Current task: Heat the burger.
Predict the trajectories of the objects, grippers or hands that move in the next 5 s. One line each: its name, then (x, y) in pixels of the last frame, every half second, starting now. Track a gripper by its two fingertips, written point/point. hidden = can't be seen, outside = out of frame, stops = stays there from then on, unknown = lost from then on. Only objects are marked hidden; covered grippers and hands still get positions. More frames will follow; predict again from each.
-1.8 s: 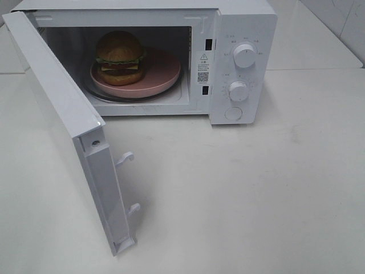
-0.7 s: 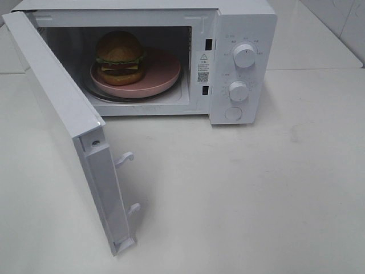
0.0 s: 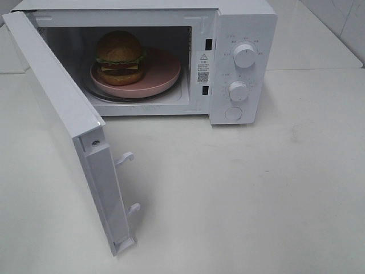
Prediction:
white microwave door: (71, 126) (71, 126) (71, 126) (71, 126) (71, 126) (74, 124) (85, 114) (101, 95) (116, 77) (119, 72) (119, 71)
left gripper: outside outside outside outside outside outside (56, 82)/(59, 88) (89, 70)/(93, 74) (121, 58)/(126, 60) (142, 66)/(148, 69) (156, 86)/(162, 89)

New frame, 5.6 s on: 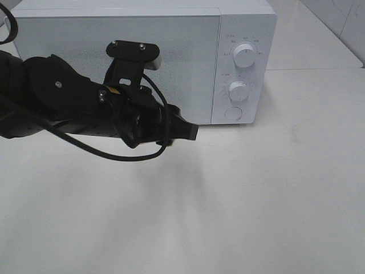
left gripper: (172, 109)/(179, 112) (177, 154)/(186, 162) (78, 151)/(81, 157) outside outside outside outside outside outside outside outside

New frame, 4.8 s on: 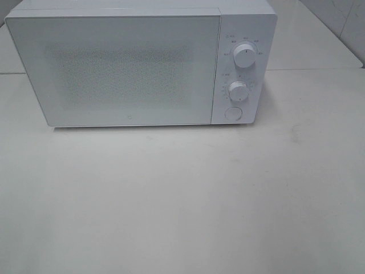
right gripper: outside outside outside (330, 78)/(334, 69) (294, 102)/(298, 94) (258, 118)/(262, 112) (234, 116)/(238, 111) (231, 104)/(238, 103) (227, 93)/(247, 95) (219, 87)/(254, 89) (223, 89)/(252, 90)

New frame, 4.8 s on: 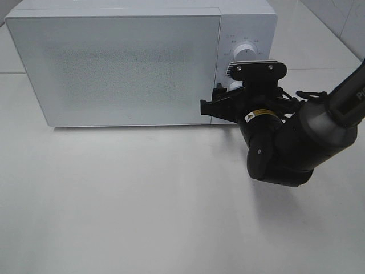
right gripper: (219, 88)/(254, 89) (228, 90)/(248, 91) (228, 89)/(248, 92) (230, 86)/(246, 95) (234, 83)/(242, 99) (237, 81)/(237, 100) (239, 81)/(235, 100) (239, 81)/(234, 101) (234, 81)/(233, 105) (227, 81)/(232, 109) (227, 89)/(236, 119)

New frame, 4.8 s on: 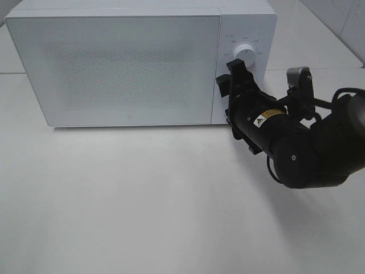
right gripper: (222, 82)/(232, 112) (234, 100)/(241, 128) (244, 120)/(252, 130) (273, 133)/(280, 121) outside outside outside outside outside outside (355, 49)/(359, 38)

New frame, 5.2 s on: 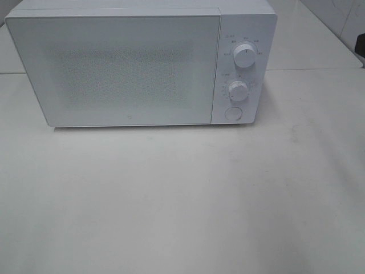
right gripper: (355, 49)/(359, 38) (326, 69)/(330, 60) (301, 97)/(305, 89) (261, 113)/(264, 107) (235, 121)/(239, 117) (241, 119)/(243, 120) (248, 119)/(250, 127) (243, 120)/(244, 127) (236, 115)/(237, 121) (232, 112)/(232, 118) (232, 112)/(232, 117)

